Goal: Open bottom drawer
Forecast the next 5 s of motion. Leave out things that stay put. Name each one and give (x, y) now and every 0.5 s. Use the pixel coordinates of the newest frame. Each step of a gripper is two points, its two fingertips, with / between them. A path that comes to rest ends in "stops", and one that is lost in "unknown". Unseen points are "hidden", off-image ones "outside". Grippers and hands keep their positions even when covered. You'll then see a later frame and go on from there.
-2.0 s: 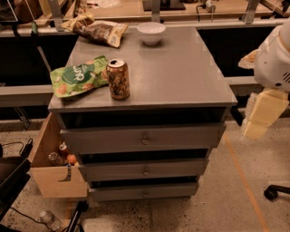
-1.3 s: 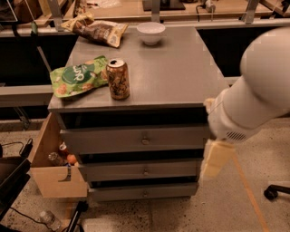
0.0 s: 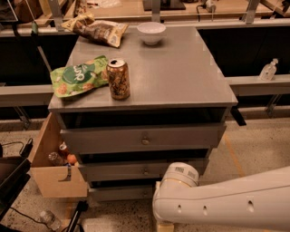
robot gripper with yellow fingers: (158, 183)/(164, 230) (159, 181)/(165, 230) (160, 181)/(165, 230) (168, 187)/(171, 230) (169, 191)/(174, 230) (168, 192)/(176, 230) (170, 191)/(178, 230) (174, 187)/(180, 230) (177, 183)/(182, 225) (178, 181)/(183, 221) (178, 180)/(182, 218)

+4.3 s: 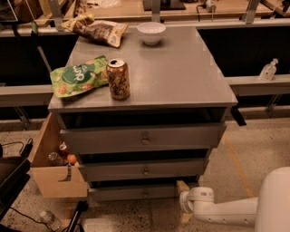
robot gripper with yellow fingers: (179, 181)/(184, 222) (178, 180)/(183, 219) (176, 181)/(180, 216) (175, 183)/(178, 211) (174, 183)/(177, 203) (174, 183)/(177, 202) (174, 183)/(177, 202) (174, 183)/(177, 202) (174, 183)/(177, 202) (174, 183)/(177, 204) (174, 183)/(177, 207)

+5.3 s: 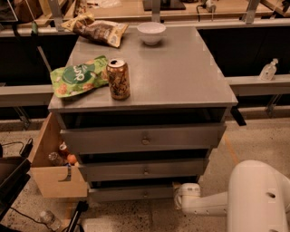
robot gripper with yellow fingers: (174, 183)/(177, 208) (174, 181)/(177, 211) (173, 179)/(178, 214) (173, 181)/(174, 206) (173, 183)/(173, 198) (173, 184)/(174, 199) (173, 185)/(174, 199) (173, 185)/(174, 199) (173, 185)/(174, 199) (173, 184)/(176, 210) (174, 181)/(179, 215)

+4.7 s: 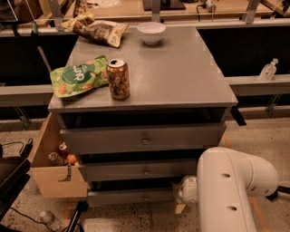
robot gripper with yellow fingers: (174, 183)/(177, 213) (174, 180)/(179, 215) (172, 181)/(180, 220) (170, 185)/(179, 222) (170, 187)/(176, 217) (170, 188)/(175, 210) (170, 190)/(176, 212) (170, 190)/(176, 212) (170, 190)/(176, 212) (170, 190)/(176, 213) (170, 190)/(177, 218)

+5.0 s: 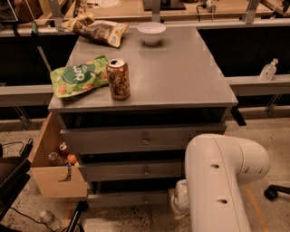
robot gripper with yellow fingers: (170, 190)/(177, 218) (170, 190)/(179, 225) (170, 190)/(178, 219) (171, 190)/(176, 213) (172, 190)/(177, 211) (172, 190)/(177, 211) (172, 190)/(177, 212) (173, 189)/(180, 220) (174, 185)/(183, 223) (175, 184)/(185, 223) (177, 185)/(185, 218)

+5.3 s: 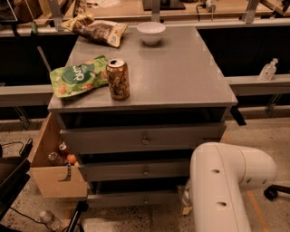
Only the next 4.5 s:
robot gripper with yellow fingers: (179, 186)/(185, 214) (179, 187)/(183, 207) (180, 188)/(184, 205) (180, 188)/(184, 205) (180, 188)/(184, 205) (180, 188)/(184, 205) (180, 188)/(184, 209) (181, 187)/(186, 217) (180, 183)/(187, 222) (178, 184)/(184, 220)

